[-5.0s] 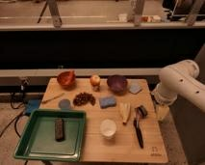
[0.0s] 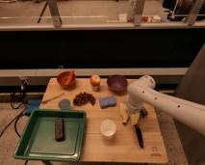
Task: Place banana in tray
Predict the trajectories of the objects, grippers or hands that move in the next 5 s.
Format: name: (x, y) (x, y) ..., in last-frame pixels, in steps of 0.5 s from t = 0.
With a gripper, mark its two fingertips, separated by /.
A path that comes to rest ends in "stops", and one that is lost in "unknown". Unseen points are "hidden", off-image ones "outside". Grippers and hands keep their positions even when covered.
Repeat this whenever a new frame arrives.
pale yellow banana: (125, 112) (125, 112) (125, 112) (125, 112) (125, 112) (125, 112) (125, 112) (125, 112) (126, 112) (128, 110) (129, 109)
robot's right gripper: (132, 124)/(123, 105) (130, 125)/(122, 107) (125, 120)/(121, 112) (123, 117)/(121, 112) (120, 114)/(119, 112) (120, 118)/(115, 109) (118, 121)/(110, 107) (122, 118)/(112, 99) (122, 116)/(112, 98) (127, 114)/(116, 98) (133, 111)/(122, 94)

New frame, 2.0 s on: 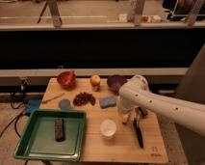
pale yellow banana: (125, 112) (125, 112) (125, 112) (125, 112) (126, 112) (128, 110) (129, 109) (129, 109) (129, 107) (128, 104) (128, 101)
robot's right gripper: (120, 114)/(119, 112) (120, 118)/(115, 109) (118, 121)/(110, 107) (122, 118)/(112, 99) (122, 116)/(112, 98) (127, 114)/(116, 98) (133, 111)/(122, 94) (130, 114)/(121, 97) (128, 110)/(123, 102) (126, 106)/(125, 105) (128, 104)/(128, 103)

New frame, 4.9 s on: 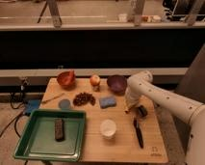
pale yellow banana: (128, 101) (127, 100) (127, 100) (123, 101) (118, 102) (114, 103) (107, 105) (100, 106) (95, 108) (90, 109) (86, 111)
robot's right gripper: (127, 105)/(127, 104) (128, 102)/(128, 101) (128, 102)/(127, 101) (125, 103)/(124, 101) (120, 104)/(119, 103) (115, 105)/(115, 104) (108, 107)/(107, 106) (101, 108)/(100, 107) (95, 110)/(94, 109) (92, 111)/(91, 110) (88, 113)/(87, 112)

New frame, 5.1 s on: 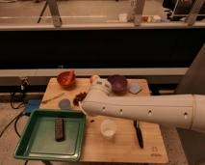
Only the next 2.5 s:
pale yellow banana: (86, 111) (82, 112) (78, 113) (75, 114) (72, 115) (70, 116)
robot's right gripper: (88, 113)/(86, 112) (85, 114)/(84, 113) (81, 115)/(80, 115) (78, 116)/(77, 115) (75, 117)/(74, 116) (74, 117)/(73, 117)

